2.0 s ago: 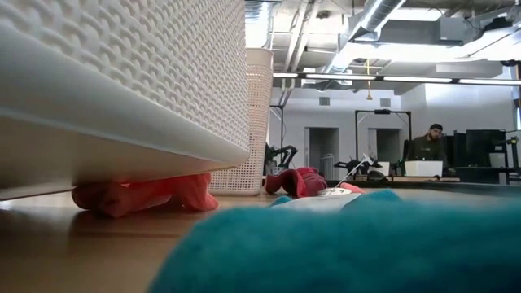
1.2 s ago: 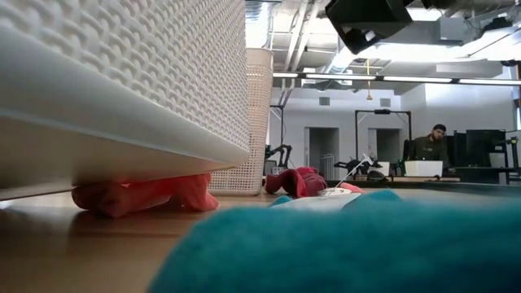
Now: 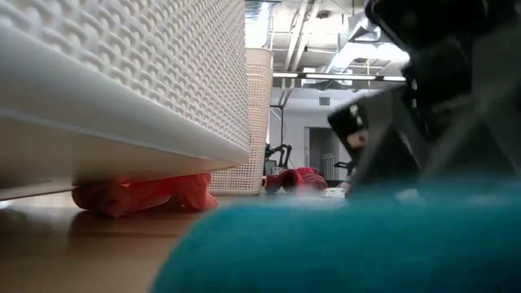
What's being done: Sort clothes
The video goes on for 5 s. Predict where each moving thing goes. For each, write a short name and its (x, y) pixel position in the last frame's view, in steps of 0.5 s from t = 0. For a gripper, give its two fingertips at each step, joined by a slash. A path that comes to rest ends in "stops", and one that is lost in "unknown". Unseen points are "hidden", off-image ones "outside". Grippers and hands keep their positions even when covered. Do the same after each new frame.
teal sock: (366, 247) (376, 227) (385, 207) (395, 187) hidden hidden hidden hidden hidden hidden hidden
robot's right gripper: (440, 177)/(365, 187) (406, 279)/(382, 271) (395, 273)/(394, 273) (388, 116)/(388, 116) outside outside outside outside outside outside outside

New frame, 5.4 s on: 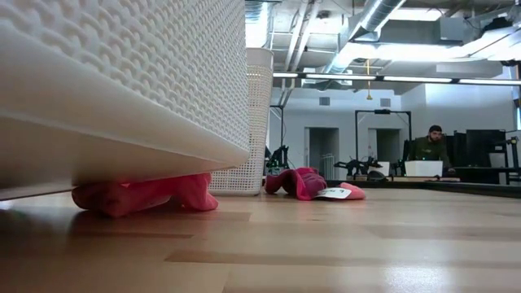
maroon and pink sock with white tag: (311, 186) (311, 186) (311, 186) (311, 186) (311, 186) (311, 186) (308, 186) (310, 182) (319, 153) (351, 133) (405, 166)
maroon and pink sock: (309, 181) (309, 181) (309, 181) (309, 181) (309, 181) (309, 181) (307, 182) (311, 180) (322, 157) (358, 145) (407, 174)
robot's right gripper: outside outside (333, 46)/(328, 48) (343, 101)/(340, 98) (330, 137)/(329, 133) (326, 162)/(326, 162) (315, 178)/(317, 180) (313, 197)/(313, 196) (332, 148)/(332, 148) (360, 97)/(359, 97) (444, 156)/(424, 163)

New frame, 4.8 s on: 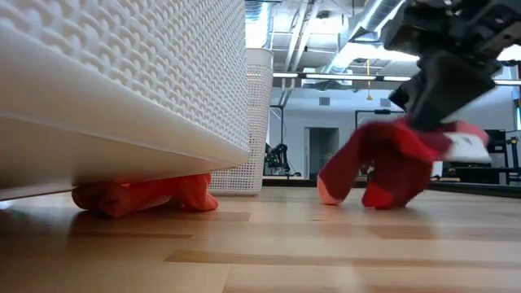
maroon and pink sock with white tag: (397, 155) (417, 183) (422, 197) (409, 192) (366, 76) hidden hidden hidden hidden hidden hidden
maroon and pink sock: (404, 167) (412, 185) (418, 194) (423, 195) stops
robot's right gripper: (413, 131)/(407, 135) (438, 117)/(401, 139) (378, 176)/(354, 179) (358, 216)/(352, 214) (340, 40)/(340, 41) outside outside outside outside outside outside

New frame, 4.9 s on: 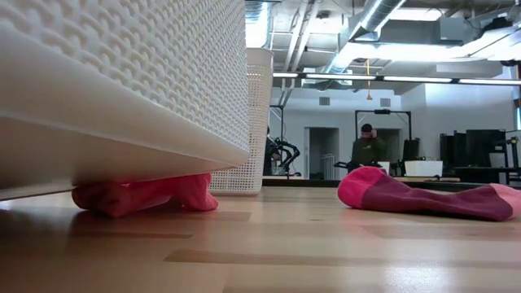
maroon and pink sock: (425, 197) (425, 197) (425, 197) (425, 197) (425, 197) (425, 197) (425, 197) (424, 196) (410, 189) (376, 118) (350, 26)
robot's right gripper: outside outside outside outside (422, 75)/(393, 85) (441, 126)/(414, 126) (435, 173)/(412, 169) (436, 213)/(421, 209) (422, 207)/(421, 207) (375, 131)/(375, 131) outside

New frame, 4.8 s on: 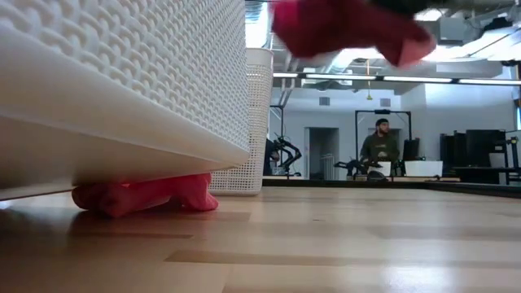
robot's right gripper: (361, 21)/(360, 21) outside outside outside outside outside outside outside outside outside outside

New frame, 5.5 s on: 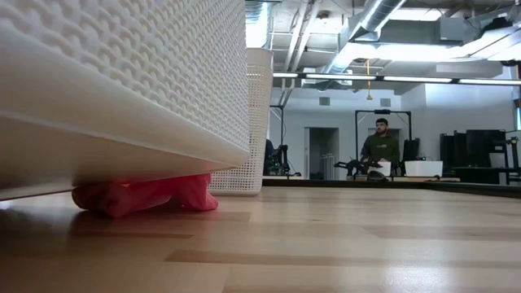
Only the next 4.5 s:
robot's right gripper: outside outside outside outside outside outside outside outside outside (481, 4)/(456, 20)

